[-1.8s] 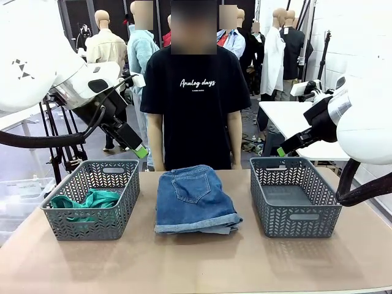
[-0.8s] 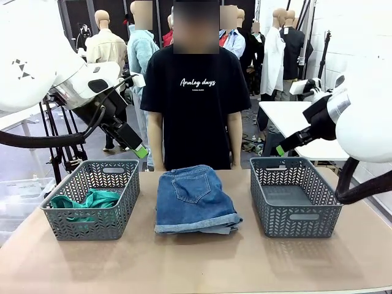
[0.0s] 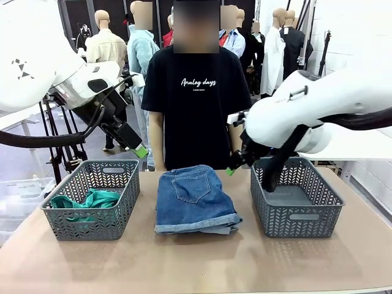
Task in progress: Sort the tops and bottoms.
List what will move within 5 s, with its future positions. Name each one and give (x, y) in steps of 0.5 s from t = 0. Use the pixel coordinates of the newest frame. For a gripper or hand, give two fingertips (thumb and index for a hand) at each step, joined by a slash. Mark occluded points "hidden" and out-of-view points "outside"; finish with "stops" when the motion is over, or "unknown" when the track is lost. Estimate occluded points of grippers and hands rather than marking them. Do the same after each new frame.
dark blue denim shorts: (195, 200) (195, 200) (195, 200) (195, 200) (195, 201) (195, 200) (197, 194) (203, 162) (216, 143) (222, 141) (221, 141)
robot's right gripper: (247, 166)/(228, 173) (240, 165)/(221, 171) (229, 171)/(211, 177) (227, 179)/(210, 184) (224, 194)/(207, 198) (218, 195)/(208, 198) (211, 189)/(209, 189) (205, 138)/(204, 139) (219, 113)/(217, 115) (224, 111)/(222, 113) (223, 111)/(221, 113)

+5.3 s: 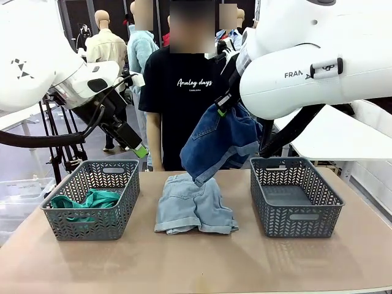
dark blue denim shorts: (221, 141) (221, 141) (221, 141) (221, 141) (221, 141) (234, 117) (266, 122) (297, 152) (296, 166) (294, 172) (293, 179)
hand on the right: outside outside outside outside outside (296, 108)/(301, 125) (298, 115)/(304, 131) (300, 124)/(307, 138) outside outside outside
robot's right gripper: (223, 111)/(221, 113) (223, 111)/(221, 113) (223, 111)/(221, 113) (223, 111)/(221, 113) (223, 111)/(221, 113) (227, 99)/(225, 100) (296, 63)/(293, 65) (304, 126)/(302, 127) (300, 136)/(297, 136) (297, 138)/(294, 139) (282, 155)/(280, 155)

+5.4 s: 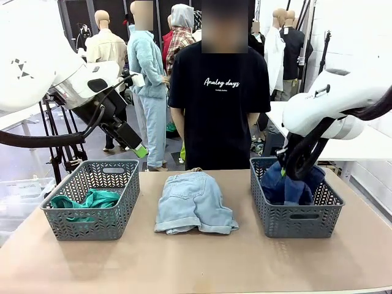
robot's right gripper: (286, 174)/(284, 174) (280, 186)/(278, 186) (284, 182)/(275, 182) (291, 165)/(270, 168) (295, 162)/(271, 165) (294, 162)/(270, 165) (294, 161)/(270, 165) (283, 137)/(263, 149) (261, 127)/(244, 139) (268, 119)/(252, 131) (268, 119)/(251, 130)

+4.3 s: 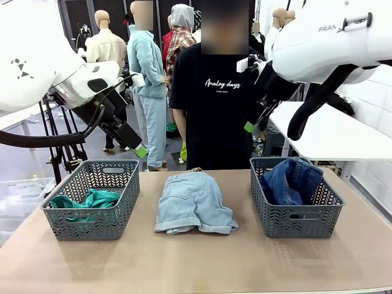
robot's left gripper: (143, 154)/(128, 145) (143, 154)/(128, 145) (140, 148)/(124, 138) (177, 187)/(158, 176) (188, 195)/(169, 182) (200, 180)/(182, 165) (194, 181)/(174, 168) (198, 183)/(178, 170) (204, 178)/(181, 169) (204, 197)/(180, 194) (199, 195)/(176, 194)

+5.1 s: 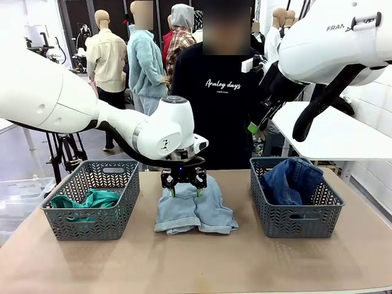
light blue denim shorts: (194, 205) (194, 205) (194, 206) (195, 206) (193, 200) (181, 178) (169, 161) (156, 144) (160, 143) stops
robot's left gripper: (198, 196)/(175, 195) (200, 193)/(177, 193) (195, 197)/(181, 197) (189, 197)/(186, 197) (188, 187)/(186, 187) (178, 157)/(176, 158) (176, 160)/(174, 160) (155, 120)/(153, 120) (157, 117)/(155, 117) stops

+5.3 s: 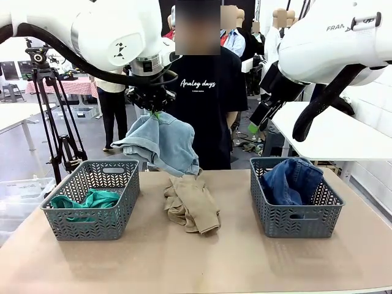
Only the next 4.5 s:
light blue denim shorts: (159, 143) (159, 143) (159, 143) (159, 143) (159, 143) (159, 143) (159, 143) (159, 143) (210, 139) (234, 143)
hand on the right: outside (265, 164)/(274, 171) (280, 117)/(286, 127) (287, 109)/(292, 120) (288, 117)/(293, 127) (289, 117)/(294, 128) (290, 117)/(295, 129) (292, 118)/(298, 130) (295, 119)/(300, 131) (281, 126)/(285, 132)
robot's left gripper: (157, 118)/(155, 117) (157, 118)/(155, 117) (157, 118)/(155, 117) (157, 118)/(155, 117) (157, 118)/(155, 117) (157, 118)/(155, 117) (157, 117)/(155, 117) (157, 117)/(155, 117) (194, 109)/(192, 109) (233, 118)/(231, 118)
robot's right gripper: (268, 118)/(251, 130) (268, 118)/(251, 130) (268, 118)/(251, 130) (268, 118)/(251, 130) (268, 118)/(251, 130) (271, 116)/(254, 128) (326, 97)/(301, 107) (341, 107)/(315, 116) (340, 101)/(314, 110) (340, 101)/(314, 110)

